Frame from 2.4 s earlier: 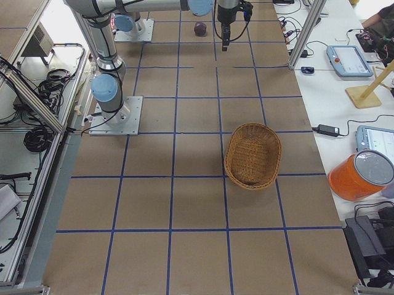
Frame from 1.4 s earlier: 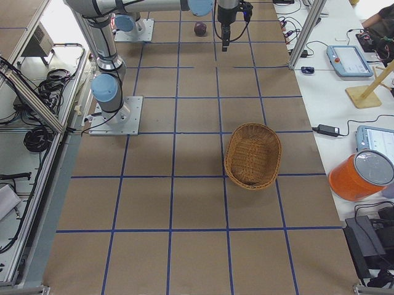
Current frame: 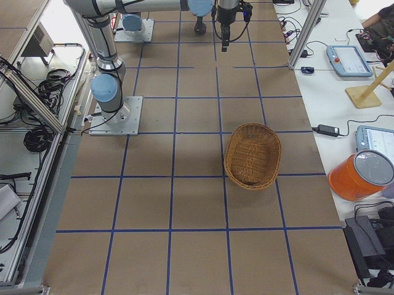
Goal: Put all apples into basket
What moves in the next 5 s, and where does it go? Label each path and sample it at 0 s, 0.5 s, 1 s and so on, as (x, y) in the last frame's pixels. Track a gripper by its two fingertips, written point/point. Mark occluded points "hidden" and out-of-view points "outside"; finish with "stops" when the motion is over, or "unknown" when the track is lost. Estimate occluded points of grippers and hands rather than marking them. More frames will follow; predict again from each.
dark red apple: (200, 28) (205, 37) (210, 46) (213, 54) (213, 60) (213, 63) (213, 63) (213, 63) (215, 63) (218, 64) (232, 91)
robot's left gripper: (198, 25)/(198, 32) (200, 27)/(200, 33) (209, 38)/(211, 44) (209, 56)/(211, 62) (213, 57)/(215, 64) (215, 33)/(217, 40) (214, 4)/(215, 11) outside/(205, 1) (201, 2)/(199, 8) (198, 7)/(196, 13) (200, 5)/(198, 10)
robot's right gripper: (223, 39)/(224, 51) (223, 39)/(224, 51) (223, 39)/(224, 51) (223, 40)/(224, 52) (222, 41)/(224, 53) (224, 42)/(225, 55) (220, 46)/(221, 58) (216, 54)/(217, 64) (212, 61)/(212, 70) (218, 59)/(218, 68) (234, 73)/(234, 82)

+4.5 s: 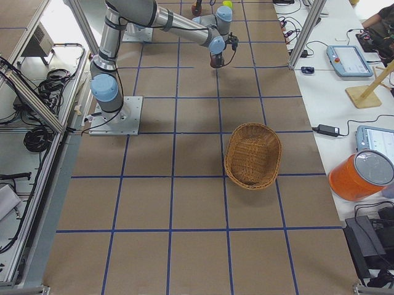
dark red apple: (217, 62) (232, 89) (247, 117) (254, 142) (256, 162) (259, 168) stops
red and yellow apple: (196, 9) (203, 12) (210, 16) (212, 33) (212, 55) (214, 61) (215, 62) (215, 62) (215, 62) (216, 62) (226, 73)
robot's left gripper: (198, 7)/(196, 13) (200, 6)/(198, 11) (210, 7)/(210, 13) (215, 31)/(218, 37) (210, 54)/(214, 60) (215, 52)/(219, 59) (225, 25)/(231, 31) (228, 1)/(231, 7) outside/(231, 6) (228, 4)/(226, 10) (226, 4)/(225, 10)
robot's right gripper: (217, 59)/(217, 67) (233, 71)/(232, 80) (247, 107)/(250, 118) (254, 146)/(258, 158) (255, 153)/(261, 168) (259, 129)/(266, 144) (252, 85)/(256, 98) (233, 59)/(235, 69) (220, 55)/(221, 65) (214, 59)/(215, 68) (222, 57)/(222, 65)

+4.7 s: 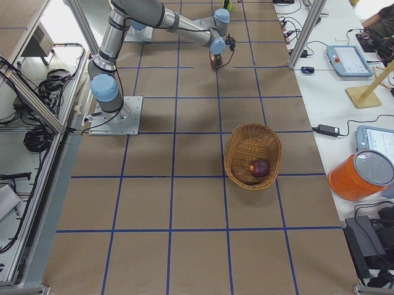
red and yellow apple: (216, 62) (236, 83) (253, 107) (251, 152) (253, 155) (254, 159) stops
green apple: (227, 7) (226, 11) (225, 17) (222, 44) (220, 54) (217, 62) (217, 62) (217, 62) (217, 62) (217, 63) (227, 63)
robot's left gripper: (226, 4)/(224, 11) (225, 5)/(224, 10) (221, 18)/(223, 23) (219, 44)/(222, 51) (213, 57)/(216, 65) (208, 49)/(211, 57) (200, 19)/(202, 28) outside/(199, 3) outside outside outside
robot's right gripper: (215, 60)/(216, 68) (232, 59)/(234, 68) (251, 108)/(256, 120) (247, 148)/(252, 160) (246, 143)/(252, 159) (252, 109)/(258, 124) (241, 72)/(243, 85) (229, 52)/(229, 63) (222, 52)/(221, 62) (215, 57)/(215, 66) (219, 59)/(219, 67)

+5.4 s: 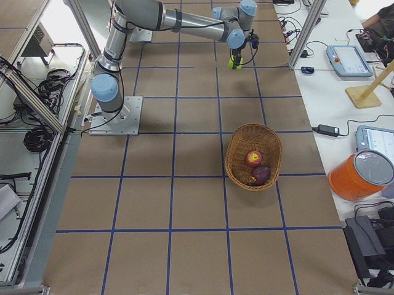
green apple: (236, 63) (247, 101) (257, 134) (256, 132) (260, 135) (267, 144) stops
robot's right gripper: (233, 59)/(234, 69) (250, 97)/(255, 109) (252, 131)/(258, 144) (255, 124)/(262, 137) (253, 114)/(261, 129) (253, 93)/(260, 106) (232, 50)/(235, 63) (225, 52)/(227, 64) (228, 51)/(230, 63) stops

